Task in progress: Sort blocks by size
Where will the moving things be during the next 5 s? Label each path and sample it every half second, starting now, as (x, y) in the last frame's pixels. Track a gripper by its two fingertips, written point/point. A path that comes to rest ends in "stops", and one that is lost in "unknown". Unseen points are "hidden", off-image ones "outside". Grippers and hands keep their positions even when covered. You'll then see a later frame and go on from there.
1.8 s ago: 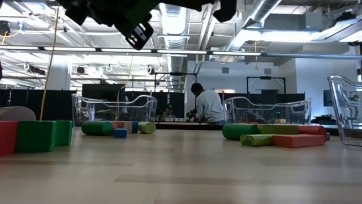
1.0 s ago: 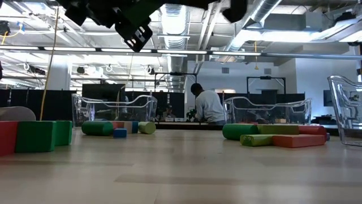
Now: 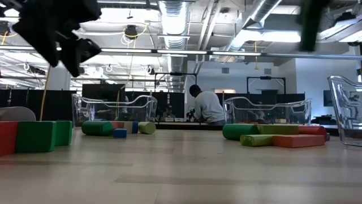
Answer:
tan wooden cylinder: (14, 118) (14, 118) (14, 118) (14, 118) (14, 118) (14, 118) (14, 118) (20, 118) (34, 92) (53, 31) (79, 12)
green arch block: (44, 136) (44, 136) (44, 136) (44, 136) (44, 136) (44, 136) (44, 136) (51, 136) (56, 136) stops
robot's left gripper: (71, 75)/(54, 68) (34, 103)/(11, 98) (16, 100)/outside (17, 100)/outside (14, 83)/outside (7, 93)/outside (25, 116)/outside (27, 128)/outside (34, 112)/(9, 114) (66, 27)/(48, 21) (96, 15)/(85, 10)
robot's right gripper: (313, 20)/(305, 24) outside outside outside outside outside (360, 49)/(343, 62) (344, 44)/(328, 59) (316, 15)/(299, 36) outside outside

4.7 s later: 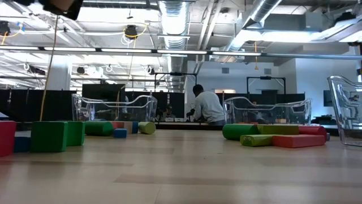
tan wooden cylinder: (61, 2) (91, 19) (121, 35) (131, 56) (130, 83) (127, 99) (118, 117) (117, 122) stops
robot's left gripper: (78, 6)/outside (109, 26)/(101, 22) (126, 43)/(123, 41) (123, 63)/(124, 64) (123, 90)/(126, 90) (117, 108)/(119, 109) (116, 108)/(118, 109) (118, 105)/(121, 106) (127, 84)/(129, 84) (122, 55)/(123, 53) (104, 41)/(98, 35)
robot's right gripper: outside outside outside outside outside outside outside outside/(183, 2) (192, 7)/(189, 15) (200, 7)/(195, 15) (207, 15)/(201, 24)

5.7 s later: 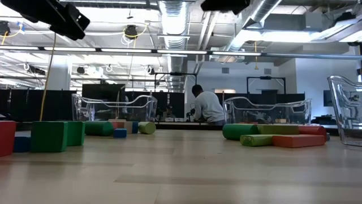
small red block: (253, 129) (253, 129) (253, 129) (253, 129) (252, 124) (251, 120) (241, 89) (244, 79) (252, 84) (261, 89) (267, 97)
dark green cylinder: (240, 132) (240, 132) (240, 132) (240, 132) (240, 132) (239, 132) (231, 133) (235, 133) (237, 132) (239, 132) (240, 132)
robot's left gripper: (81, 36)/(66, 27) (79, 34)/(64, 26) (79, 49)/(64, 43) (84, 52)/(70, 48) stops
robot's right gripper: outside/(200, 7) (225, 57)/(225, 62) (252, 84)/(254, 86) (255, 122)/(257, 119) (255, 139)/(256, 135) (249, 121)/(250, 121) (239, 85)/(240, 86) (241, 78)/(243, 78) (251, 87)/(254, 86) (256, 91)/(259, 91) (261, 93)/(264, 93)

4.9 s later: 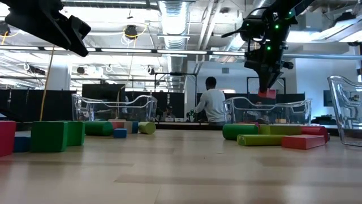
small red block: (267, 93) (269, 110) (267, 115) (264, 117) (259, 125) stops
green arch block: (57, 136) (57, 136) (57, 136) (57, 136) (57, 136) (57, 136) (57, 136) (57, 136) (57, 136) (62, 136) (82, 136)
flat blue block: (19, 143) (19, 143) (19, 143) (19, 143) (19, 143) (19, 143) (19, 143) (19, 143) (19, 143) (24, 143) (40, 143)
robot's left gripper: (85, 53)/(72, 49) (85, 53)/(72, 49) (84, 54)/(71, 49) (84, 54)/(71, 49) (84, 54)/(71, 50) (84, 54)/(71, 50) (84, 54)/(71, 50) (82, 58)/(70, 54) (80, 67)/(68, 64) (33, 112)/(4, 112) (15, 143)/outside
robot's right gripper: (261, 93)/(264, 92) (263, 112)/(266, 111) (260, 115)/(263, 114) (258, 115)/(262, 115) (252, 107)/(261, 106) (243, 84)/(250, 86) (241, 72)/(244, 77) (235, 28)/(233, 43) (203, 46)/(202, 58) (168, 66)/(169, 78) (168, 65)/(168, 77)

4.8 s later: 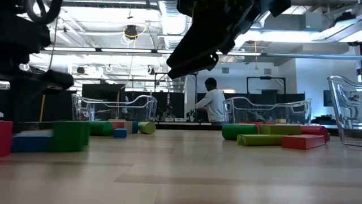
flat purple block: (23, 138) (20, 142) (20, 142) (20, 142) (20, 142) (25, 140) (30, 138) (34, 137) (37, 137) (37, 137) (30, 137)
green arch block: (70, 136) (101, 135) stops
flat blue block: (32, 143) (52, 142) (52, 142) (52, 142) (52, 142) (55, 143) stops
robot's left gripper: (9, 142)/outside (23, 134)/outside (31, 117)/outside (48, 117)/(15, 117) (50, 135)/(19, 138) (54, 141)/(29, 145) (74, 92)/(58, 92) (51, 121)/(38, 122) (60, 125)/(45, 130) (56, 128)/(33, 133) (67, 97)/(51, 96)

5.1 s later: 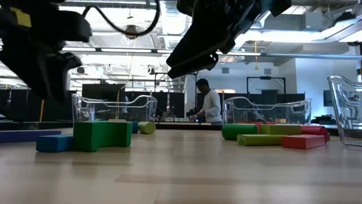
flat purple block: (28, 137) (29, 136) (30, 136) (31, 135) (32, 135) (68, 50) (79, 18) (84, 9) (90, 3) (95, 2) (104, 6)
robot's left gripper: (58, 100)/(43, 99) (40, 126)/(27, 131) (32, 128)/(21, 135) (20, 141)/(5, 148) (21, 136)/(11, 140) (69, 55)/(60, 51) (81, 23)/(69, 14) (90, 2)/outside outside outside outside
robot's right gripper: (168, 64)/(168, 76) (168, 64)/(168, 76) (169, 64)/(169, 76) (169, 64)/(169, 76) (169, 64)/(169, 76) (154, 40)/(152, 50) outside outside outside outside outside

